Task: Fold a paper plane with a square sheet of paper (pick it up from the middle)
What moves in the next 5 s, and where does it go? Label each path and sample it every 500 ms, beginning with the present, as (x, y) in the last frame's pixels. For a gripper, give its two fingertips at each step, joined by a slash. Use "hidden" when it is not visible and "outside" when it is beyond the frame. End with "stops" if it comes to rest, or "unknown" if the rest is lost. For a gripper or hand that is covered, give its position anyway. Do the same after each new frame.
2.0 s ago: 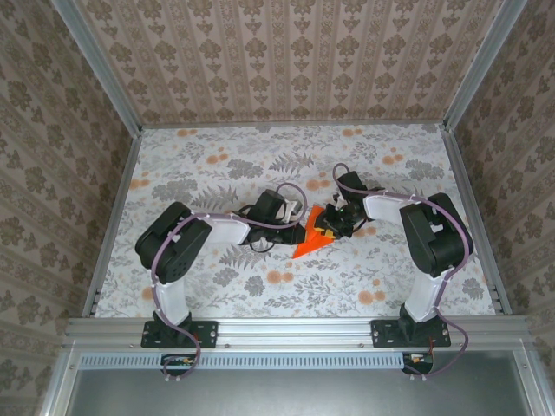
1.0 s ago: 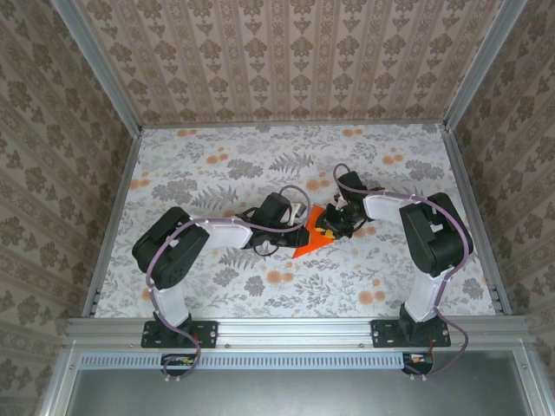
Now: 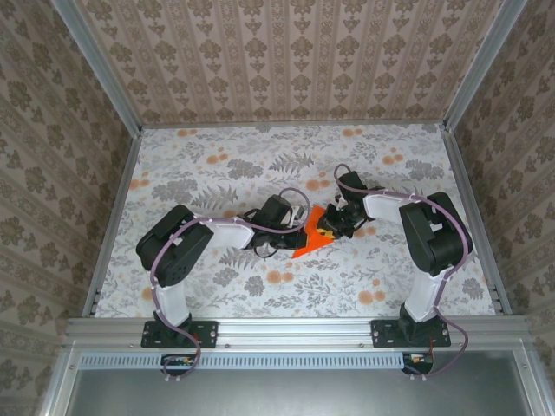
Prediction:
robot's right gripper: (319, 233)/(324, 237) (319, 233)/(324, 237) (319, 231)/(324, 235) (320, 221)/(328, 225) (313, 232)/(314, 233) (312, 235)/(312, 236) (326, 226)/(327, 227) (313, 236)/(314, 236) (311, 233)/(312, 233) (342, 214)/(343, 215) (320, 217)/(321, 217)

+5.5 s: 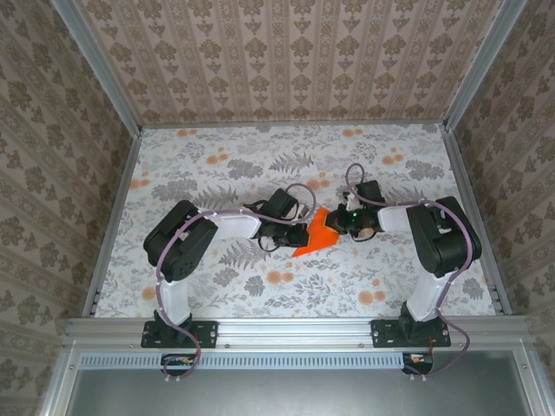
robot's left gripper: (305, 244)/(305, 244) (305, 244)/(305, 244) (305, 245)/(305, 245) (306, 244)/(306, 244) (307, 246)/(310, 246) (307, 248)/(311, 248) (302, 249)/(305, 248) (300, 249)/(302, 249) (292, 254)/(292, 254) (300, 244)/(300, 244) (297, 251)/(297, 250)
robot's right gripper: (325, 224)/(325, 225) (344, 212)/(344, 213) (321, 222)/(321, 222) (315, 233)/(315, 233) stops

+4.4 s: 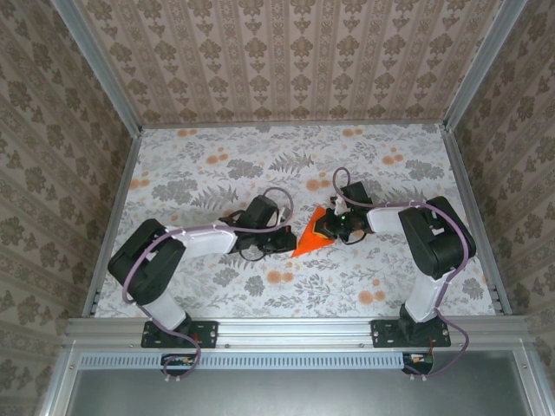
robot's left gripper: (296, 246)/(296, 246) (297, 250)/(297, 250) (296, 251)/(296, 251) (296, 251)/(296, 251) (296, 251)/(296, 251) (297, 251)/(297, 251) (297, 250)/(297, 250) (297, 251)/(297, 251) (297, 251)/(297, 251) (297, 249)/(300, 248) (277, 216)/(294, 213)
robot's right gripper: (315, 233)/(315, 233) (314, 233)/(315, 233) (314, 229)/(315, 229) (303, 240)/(304, 240) (303, 244)/(303, 244) (316, 231)/(316, 231) (315, 221)/(315, 221) (303, 239)/(303, 240) (328, 213)/(329, 213) (344, 198)/(345, 200) (330, 216)/(338, 225)

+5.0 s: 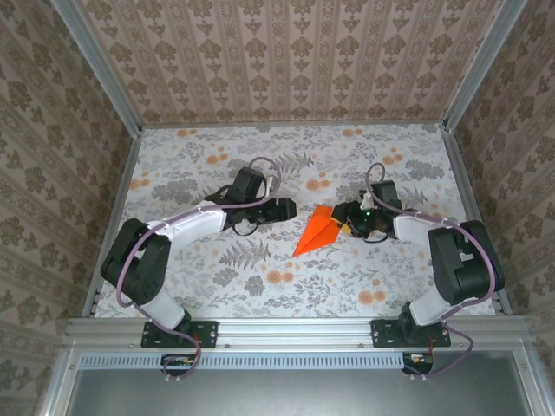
orange folded paper: (320, 229) (320, 229) (320, 228) (305, 200) (294, 186) (294, 191) (280, 196) (251, 204) (245, 215) (252, 217) (252, 217)
robot's left gripper: (278, 216)/(295, 213) (254, 216)/(279, 211) (251, 220)/(274, 212) (263, 219)/(280, 208) (283, 211)/(293, 199) (288, 203)/(292, 199) (284, 206)/(284, 206) (240, 206)/(240, 206) (244, 216)/(252, 219) (243, 212)/(269, 211) (204, 224)/(231, 214)
robot's right gripper: (331, 216)/(339, 225) (317, 223)/(323, 230) (314, 220)/(316, 221) (304, 193)/(305, 194) (294, 177)/(295, 178) (292, 184)/(293, 186) (300, 191)/(307, 200) (322, 194)/(337, 202) (328, 200)/(344, 208) (312, 214)/(325, 218) (253, 235)/(261, 235)

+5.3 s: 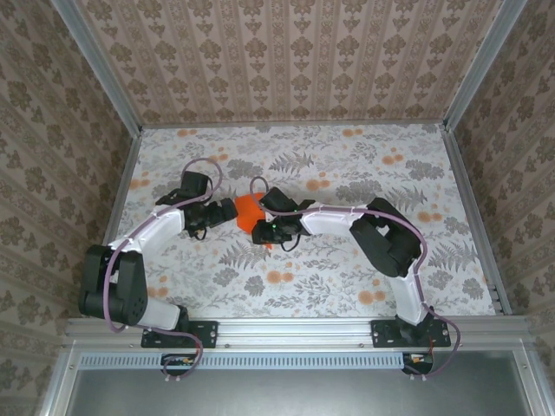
orange folded paper: (252, 217) (262, 221) (272, 225) (277, 226) (278, 225) (279, 224) (281, 223) stops
robot's left gripper: (204, 226)/(230, 214) (211, 227)/(236, 215) (236, 235)/(256, 222) (255, 239)/(269, 229) (262, 239)/(272, 231) (268, 235)/(275, 229) (274, 229)/(274, 229) (275, 227)/(275, 227) (277, 226)/(277, 226) (277, 225)/(277, 225) (264, 219)/(269, 214)
robot's right gripper: (256, 239)/(263, 239) (279, 247)/(284, 246) (286, 232)/(291, 233) (282, 232)/(287, 233) (288, 232)/(293, 234) (288, 231)/(292, 233) (285, 229)/(293, 233) (289, 230)/(301, 225) (283, 245)/(295, 235) (284, 240)/(291, 234) (286, 235)/(287, 235)

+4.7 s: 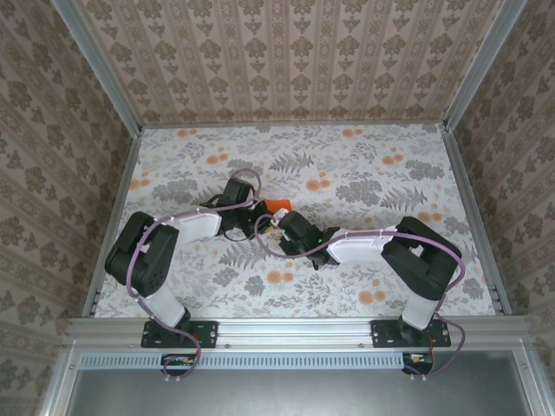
robot's left gripper: (276, 224)/(276, 224) (251, 214)/(258, 205) (247, 225)/(255, 217) (270, 226)/(276, 221) (273, 225)/(278, 221) (276, 225)/(280, 222) (278, 227)/(281, 224) stops

